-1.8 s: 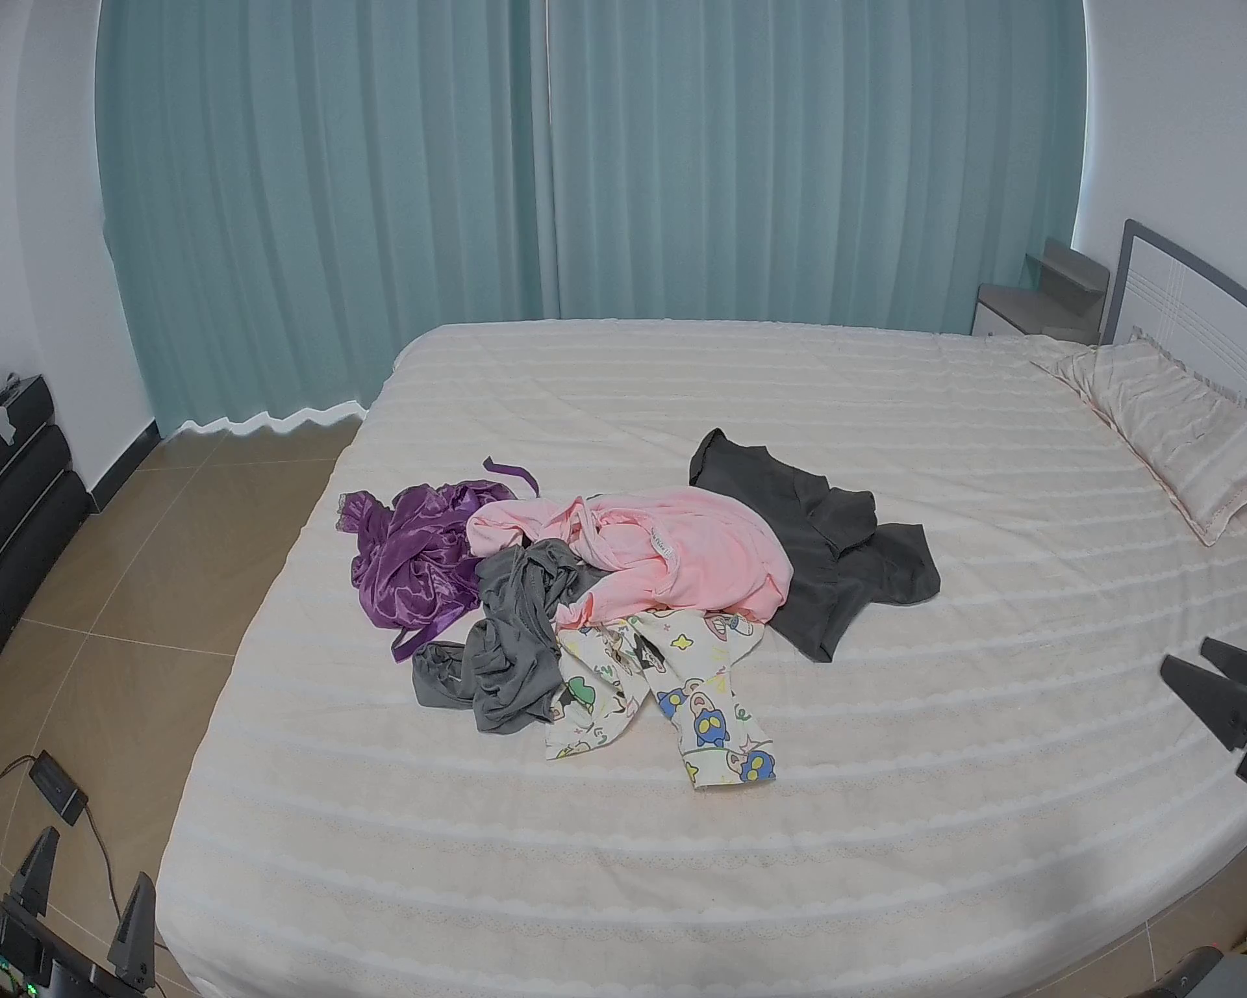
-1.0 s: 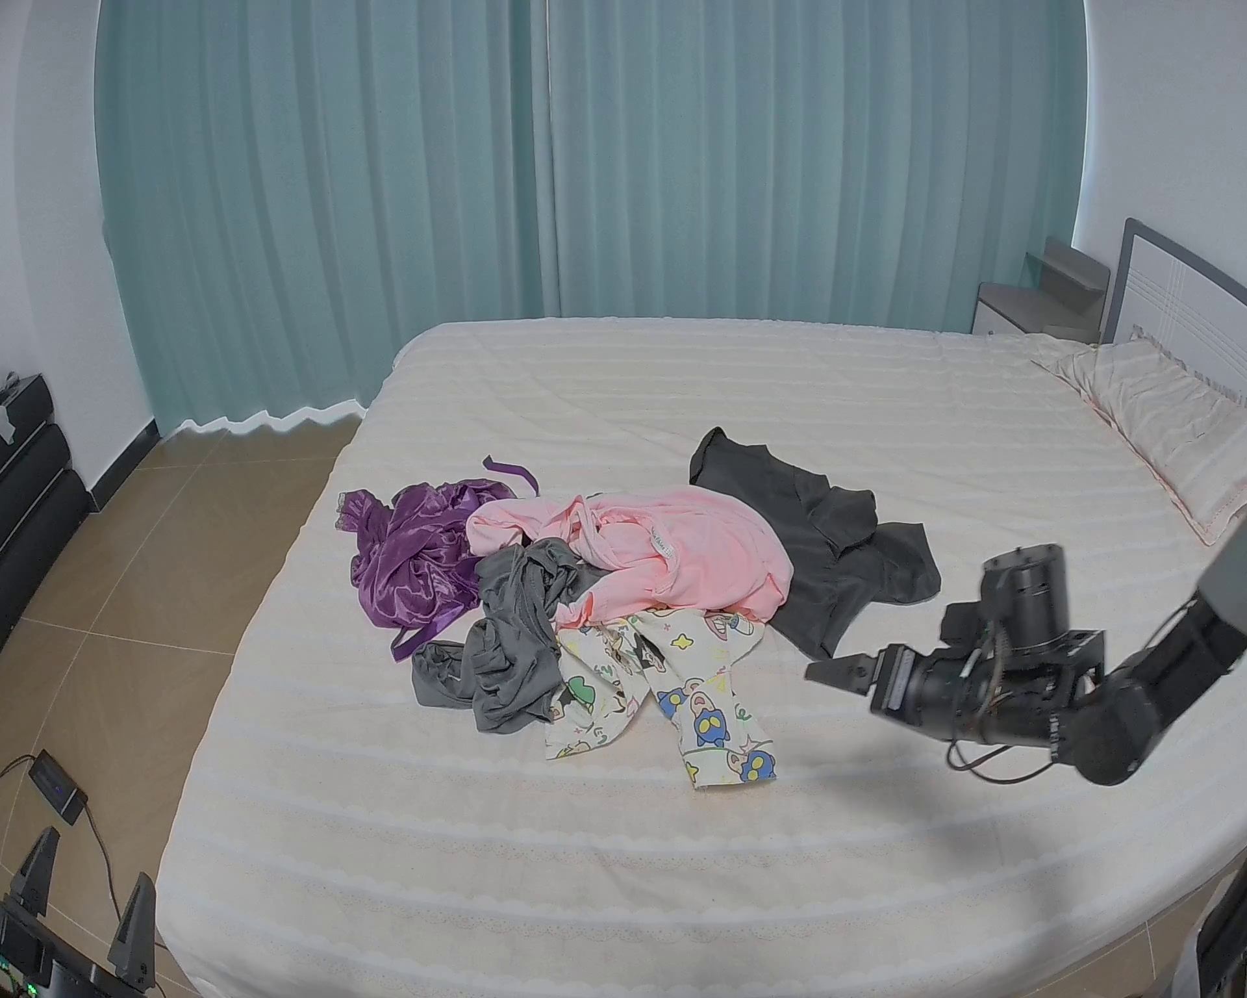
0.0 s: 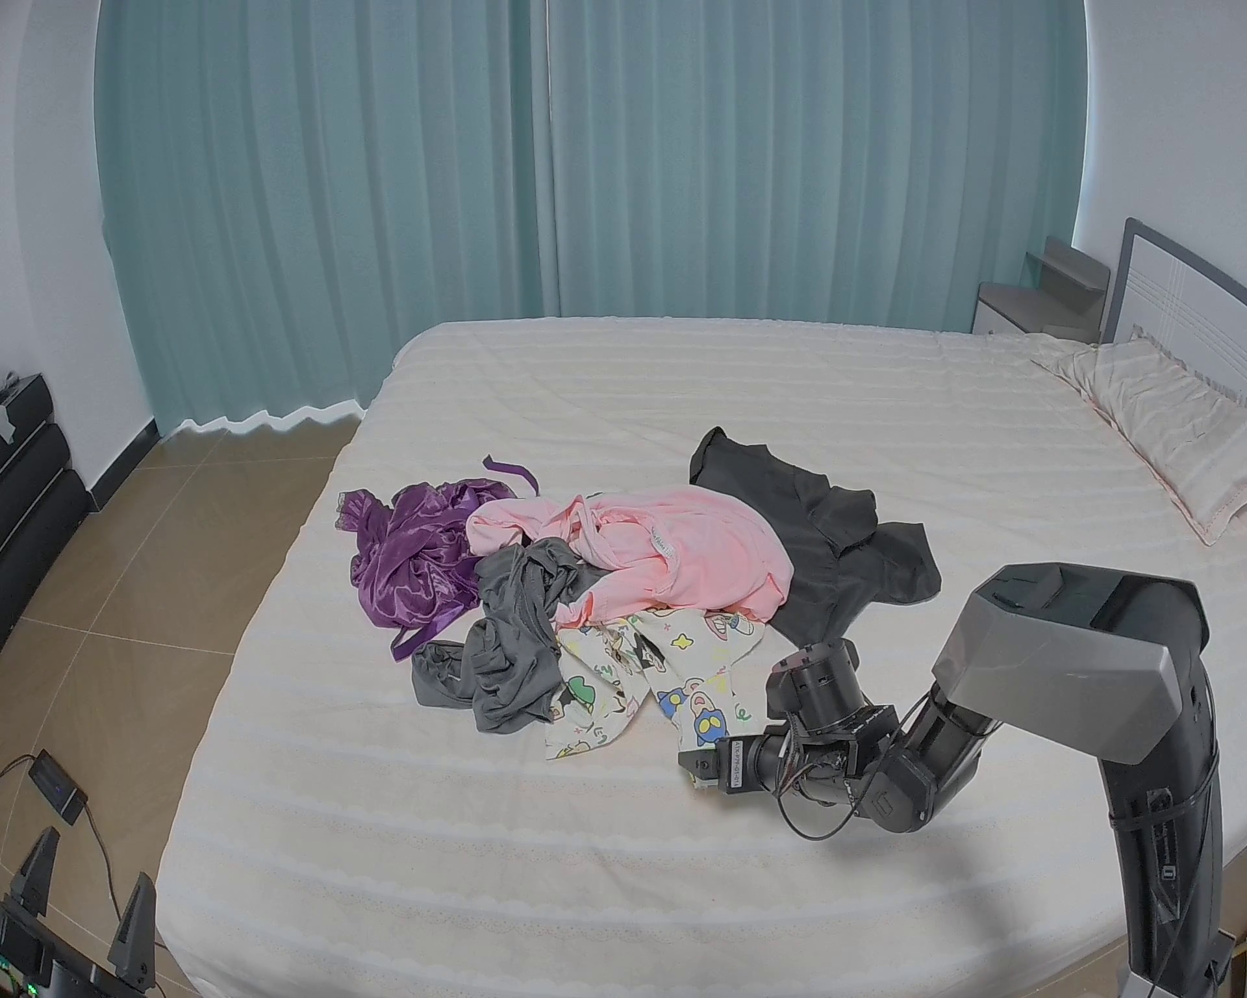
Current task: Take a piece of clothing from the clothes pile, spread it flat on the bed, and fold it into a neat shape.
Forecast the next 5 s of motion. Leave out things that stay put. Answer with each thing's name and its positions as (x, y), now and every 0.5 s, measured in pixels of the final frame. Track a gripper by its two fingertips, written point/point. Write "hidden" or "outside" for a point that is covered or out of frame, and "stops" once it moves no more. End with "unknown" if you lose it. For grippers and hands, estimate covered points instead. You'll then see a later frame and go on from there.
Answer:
cartoon print pajama shirt: (662, 682) (661, 672) (670, 661) (731, 655) (767, 655) (774, 657) (764, 659) (768, 634) (774, 618) (789, 644) (783, 677)
robot's left gripper: (56, 830)/(143, 875) (56, 831)/(143, 875) (56, 831)/(143, 875) (55, 830)/(142, 874) (43, 736)/(110, 815) (289, 743)/(369, 831) (485, 792)/(569, 851) (581, 814)/(665, 850) (609, 799)/(692, 824) (649, 806)/(652, 806) (590, 648)/(595, 646)
robot's right gripper: (687, 754)/(766, 748) (721, 733)/(727, 733) (769, 694)/(775, 694) (854, 560)/(859, 560) (914, 476)/(917, 477) (880, 442)/(884, 444) (855, 449)/(860, 450) (856, 393)/(860, 395) (851, 362)/(856, 365) (882, 382)/(886, 385) (910, 468)/(914, 472)

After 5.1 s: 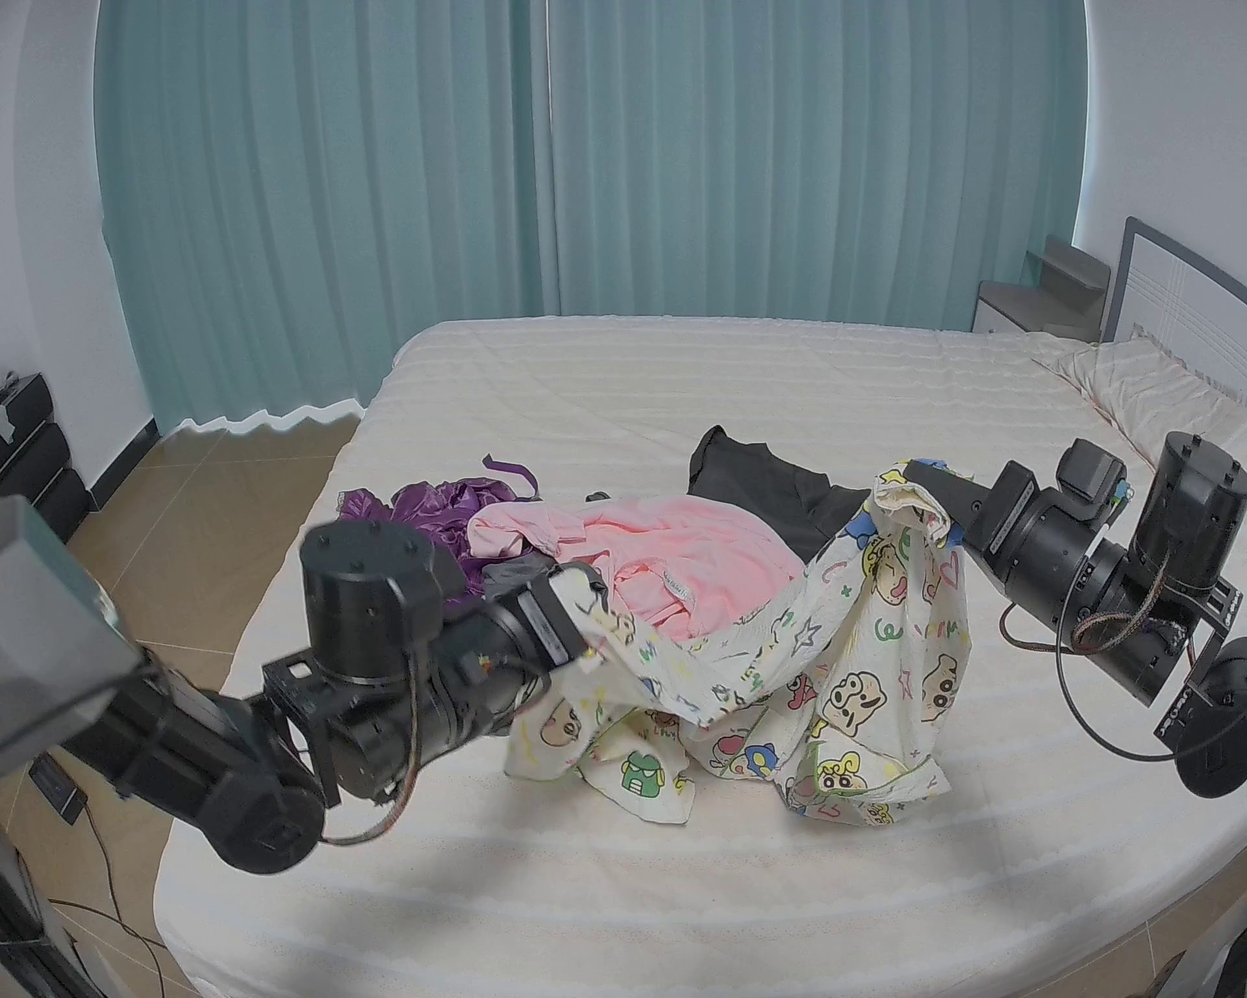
cartoon print pajama shirt: (764, 682) (717, 682) (687, 709) (693, 733) (698, 713) (698, 704) (686, 690) (661, 694) (641, 699) (638, 707) (637, 713)
robot's left gripper: (573, 595)/(577, 593) (498, 319)/(502, 314) (570, 548)/(574, 544) (588, 595)/(592, 591) (590, 595)/(594, 591) (590, 583)/(594, 579) (589, 565)/(592, 561) (583, 559)/(587, 555) stops
robot's right gripper: (911, 471)/(914, 475) (953, 280)/(954, 288) (879, 558)/(880, 562) (870, 632)/(872, 635) (873, 619)/(875, 622) (878, 607)/(880, 611) (898, 575)/(900, 579) (907, 565)/(909, 569) (914, 558)/(915, 562) (923, 550)/(924, 554) (923, 550)/(925, 554)

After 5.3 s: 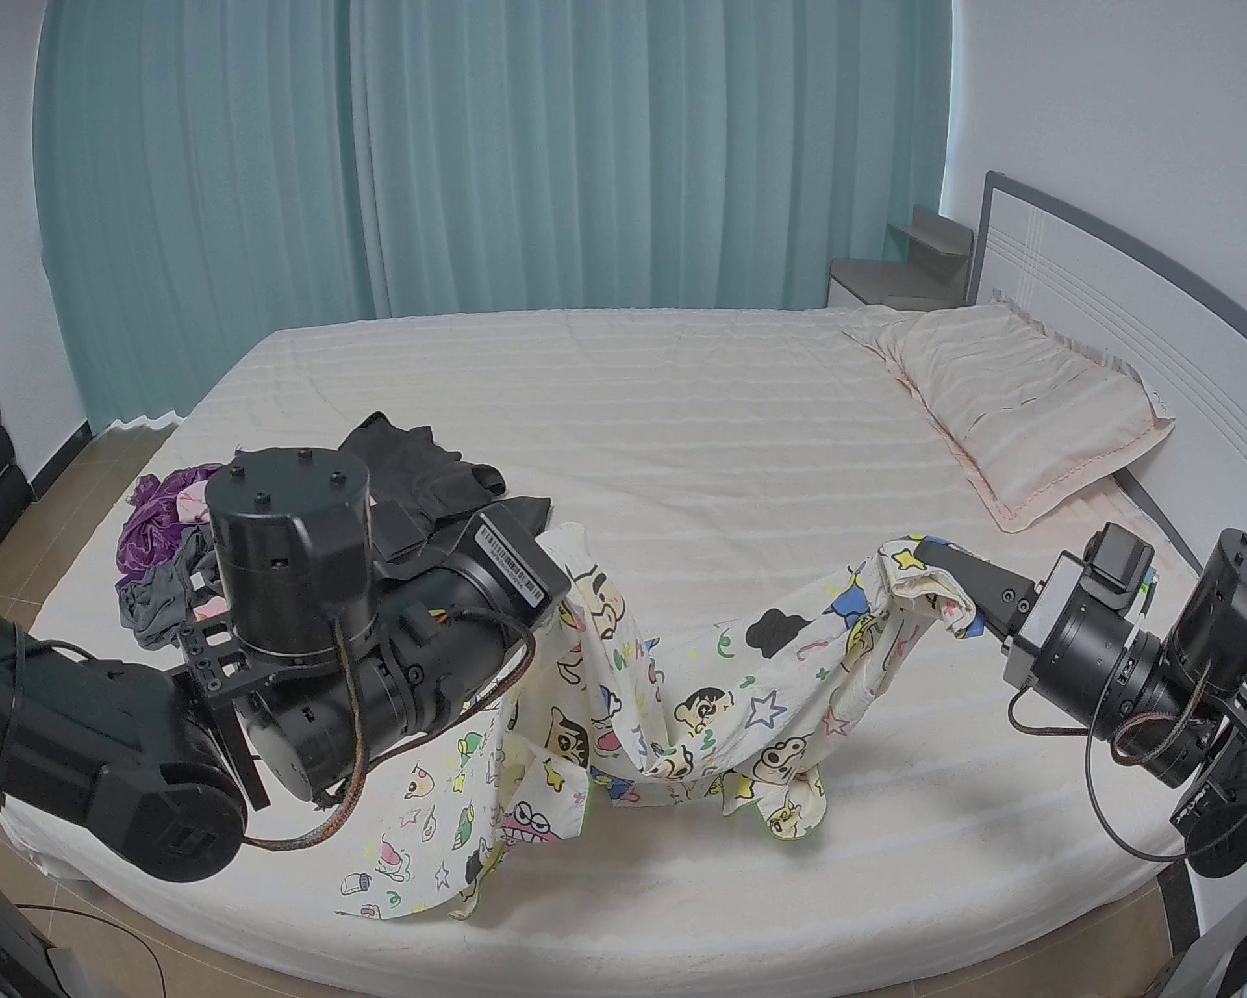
cartoon print pajama shirt: (637, 715) (643, 714) (663, 695) (689, 662) (717, 637) (701, 595) (686, 581) (680, 596) (673, 629) (670, 689) (668, 729)
robot's left gripper: (574, 552)/(577, 548) (574, 552)/(577, 547) (561, 514)/(564, 510) (510, 508)/(513, 503) (352, 422)/(355, 416) (305, 400)/(308, 394) (362, 432)/(365, 427) (395, 461)/(398, 457) (395, 450)/(398, 446) (434, 484)/(437, 480) (453, 537)/(455, 534)
robot's right gripper: (924, 550)/(925, 554) (927, 547)/(928, 551) (953, 507)/(953, 511) (999, 501)/(1000, 504) (1123, 425)/(1119, 427) (1093, 288)/(1091, 293) (972, 317)/(974, 321) (942, 352)/(944, 356) (925, 371)/(928, 375) (902, 425)/(905, 428) (883, 488)/(887, 491)

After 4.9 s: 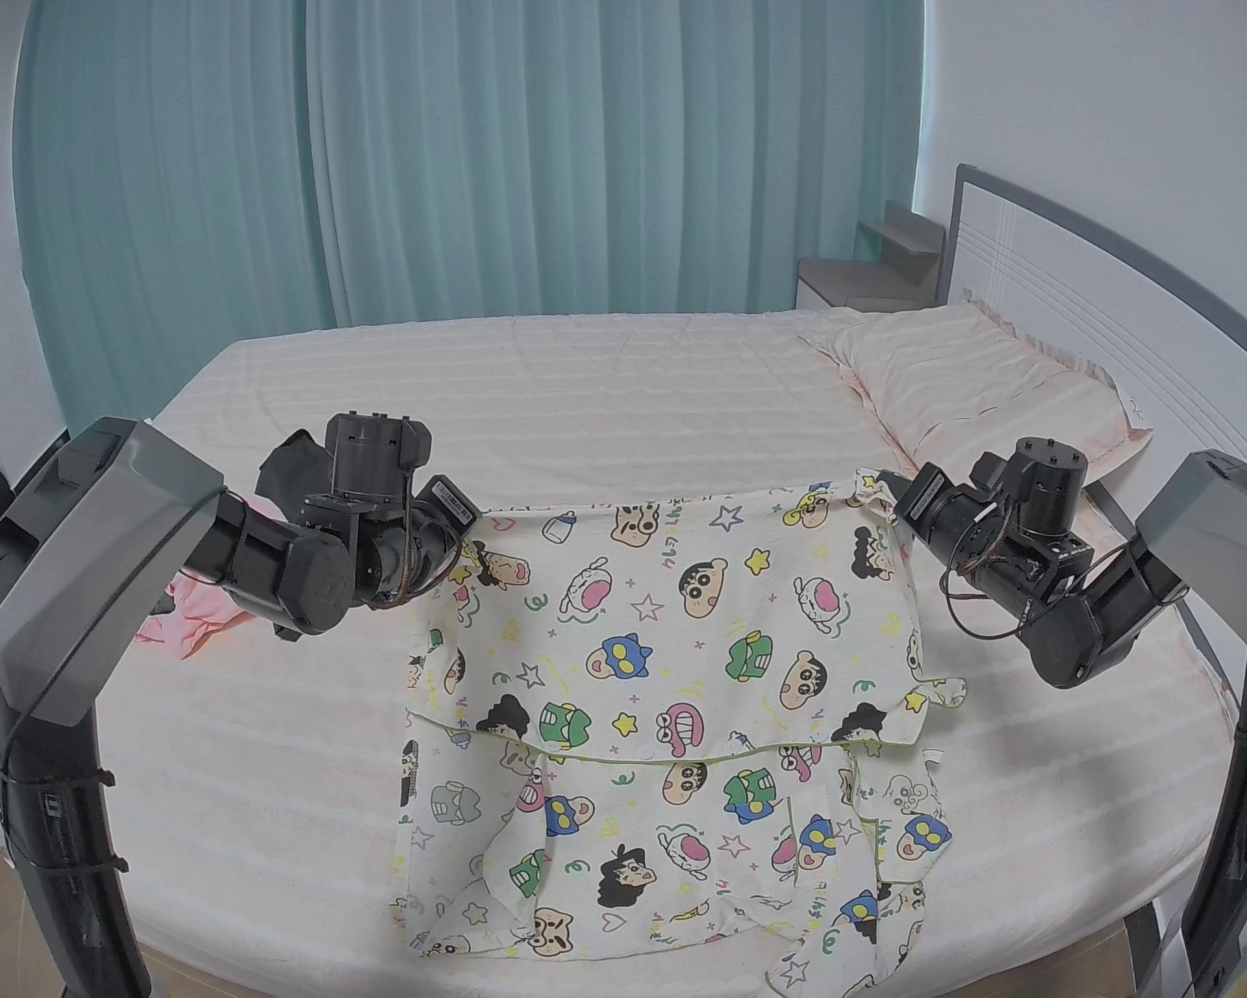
cartoon print pajama shirt: (668, 723) (668, 750) (669, 766) (670, 776) (670, 776) (670, 773) (670, 762) (670, 750) stops
robot's left gripper: (449, 532)/(452, 529) (466, 558)/(469, 556) (440, 592)/(486, 543) (378, 600)/(426, 538) (364, 667)/(408, 588) (358, 708)/(391, 613) (371, 722)/(401, 625) (378, 728)/(410, 631) stops
robot's right gripper: (886, 480)/(889, 484) (872, 514)/(875, 517) (836, 505)/(882, 547) (888, 506)/(932, 555) (963, 591)/(1003, 642) (924, 633)/(973, 683) (893, 651)/(944, 708) (883, 629)/(936, 687) (892, 664)/(898, 670) (893, 636)/(895, 638) (875, 612)/(879, 614)

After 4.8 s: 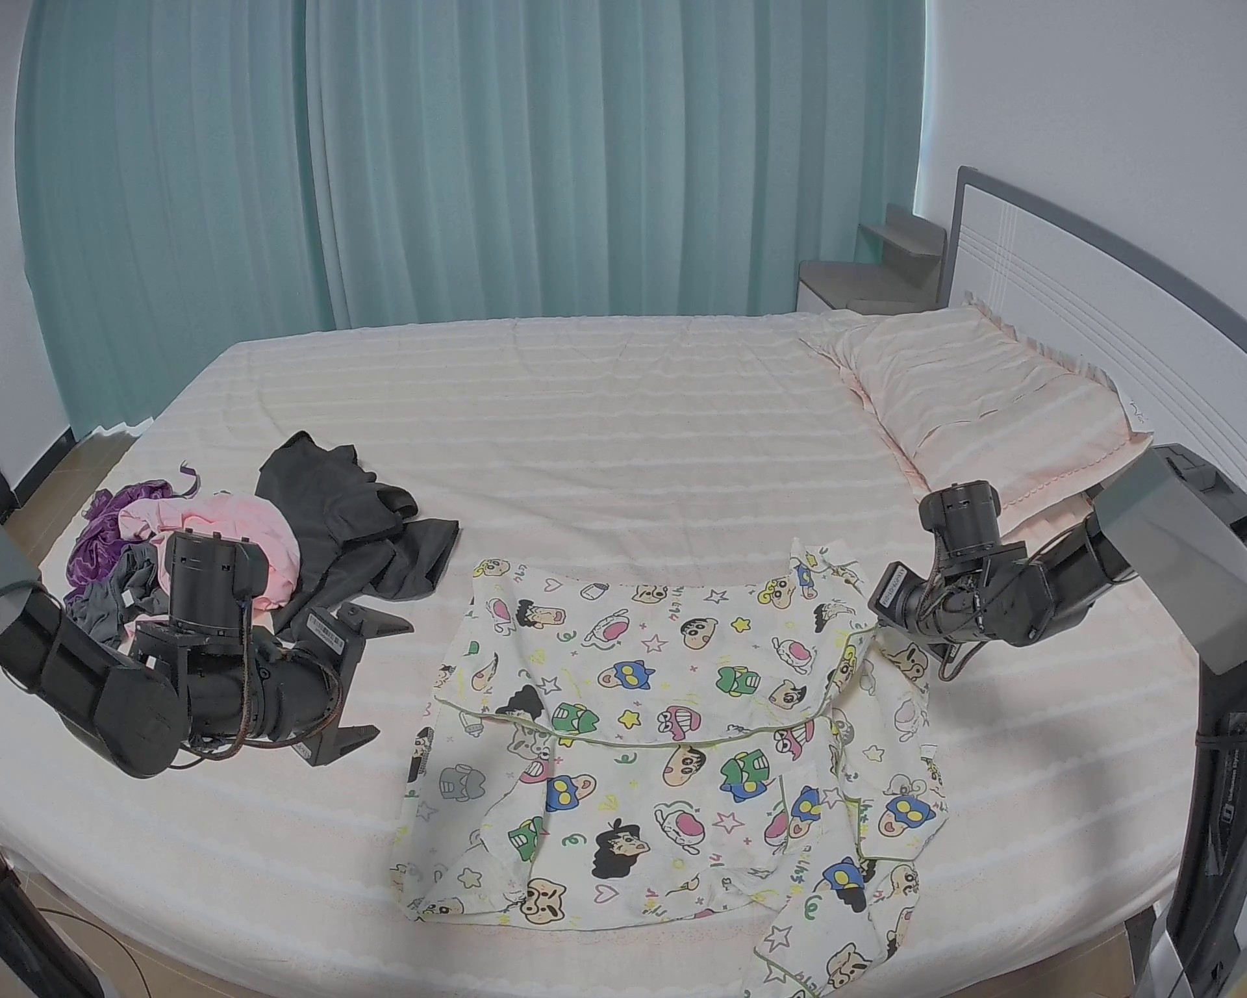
robot's left gripper: (376, 726)/(409, 630) (379, 732)/(413, 637) (380, 733)/(413, 638) (380, 734)/(413, 639) (383, 735)/(416, 641) (386, 739)/(419, 646) (401, 742)/(429, 649) (406, 765)/(434, 674) stops
robot's right gripper: (883, 618)/(885, 619) (845, 596)/(901, 637) (852, 597)/(914, 645) (785, 637)/(855, 678) (741, 628)/(808, 667) (781, 602)/(846, 650) (916, 663)/(973, 698) (915, 704)/(972, 730) (936, 701)/(999, 716) (917, 718)/(984, 723) (879, 733)/(950, 732)

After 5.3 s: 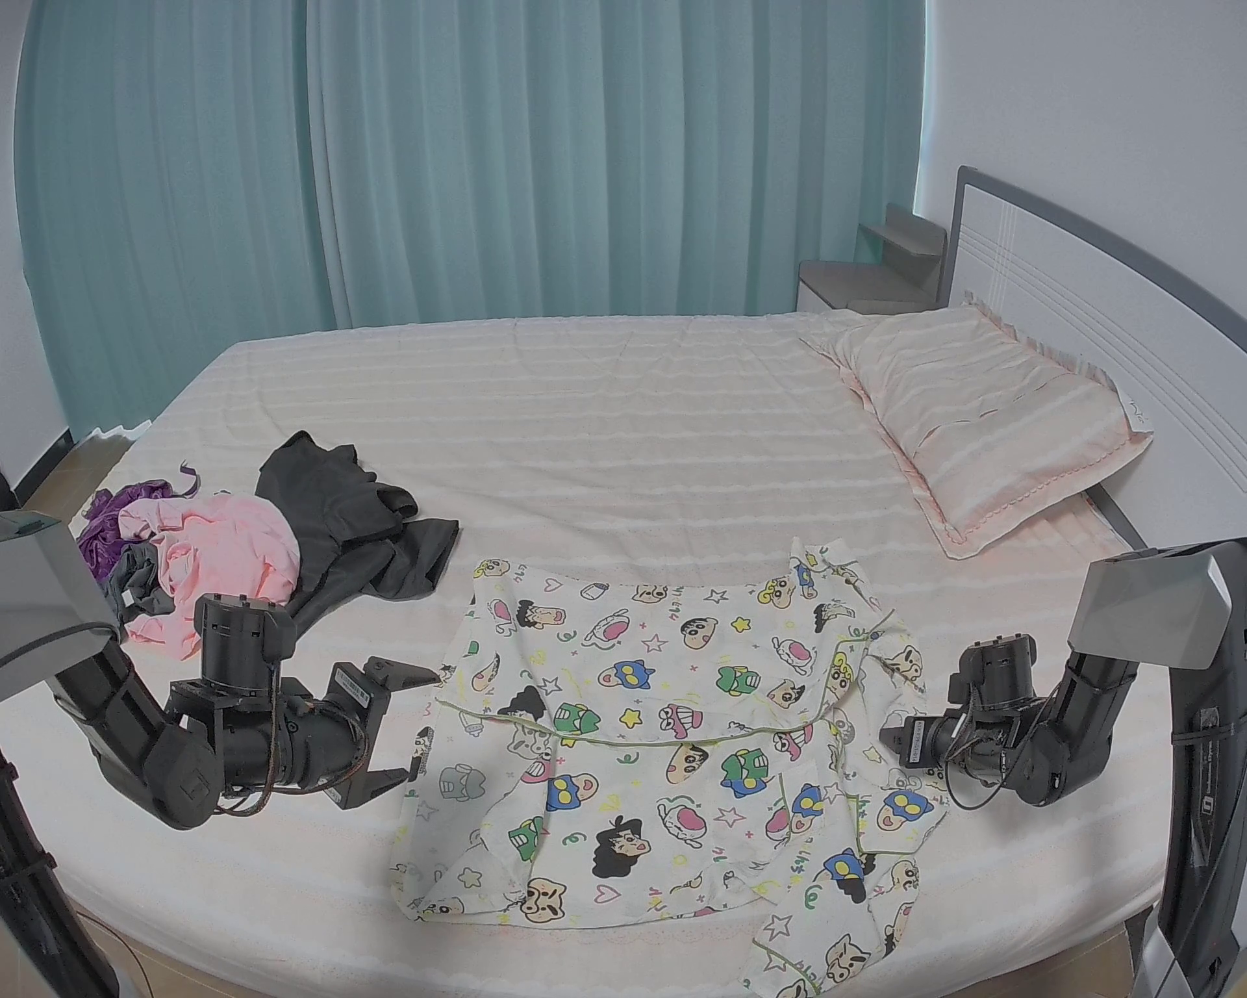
robot's right gripper: (885, 732)/(938, 732) (918, 725)/(922, 725) (973, 698)/(977, 698) (946, 692)/(1011, 701) (968, 680)/(1014, 715) (944, 672)/(990, 707) (909, 712)/(959, 742) (907, 713)/(958, 742) (952, 695)/(1002, 722) (945, 700)/(992, 726) (939, 704)/(982, 729)

